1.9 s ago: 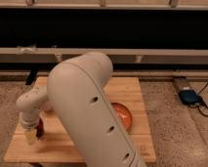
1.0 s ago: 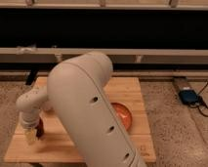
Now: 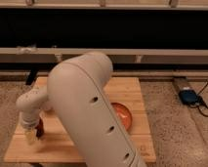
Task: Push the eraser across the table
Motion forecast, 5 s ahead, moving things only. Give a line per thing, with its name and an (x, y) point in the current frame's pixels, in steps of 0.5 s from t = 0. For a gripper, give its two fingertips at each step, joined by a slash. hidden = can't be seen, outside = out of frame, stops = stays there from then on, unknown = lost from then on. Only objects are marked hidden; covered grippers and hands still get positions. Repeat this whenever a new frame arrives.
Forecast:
robot's right gripper: (29, 146)/(20, 126) (29, 146)/(20, 126) (30, 142)/(19, 123) (42, 138)/(35, 123) (50, 127)/(49, 123) (58, 120)/(57, 119) (69, 109)/(69, 108) (74, 101)/(73, 100) (77, 95)/(76, 94) (78, 92)/(77, 91) (79, 93)/(79, 93)

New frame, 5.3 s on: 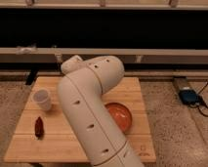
black rectangular eraser: hidden hidden hidden hidden hidden (68, 107) (67, 108) (65, 112) (64, 116) (64, 118) (65, 121)
robot's right gripper: (80, 93)/(79, 92) (80, 92)/(80, 91) (79, 92)/(79, 91) (78, 94)/(78, 93) (75, 97)/(74, 96) (73, 98)/(73, 97) (71, 99)/(71, 98) (67, 101)/(66, 101) (59, 107)/(58, 106) (59, 109)/(59, 108) (63, 110)/(62, 109)

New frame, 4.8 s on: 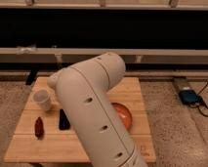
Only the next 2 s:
black rectangular eraser: (65, 120) (66, 124) (67, 129) (69, 133) (70, 138)
robot's right gripper: (62, 109)/(61, 109) (63, 113)/(62, 112) (64, 118)/(63, 117) (65, 122)/(65, 121) (66, 127)/(65, 126)

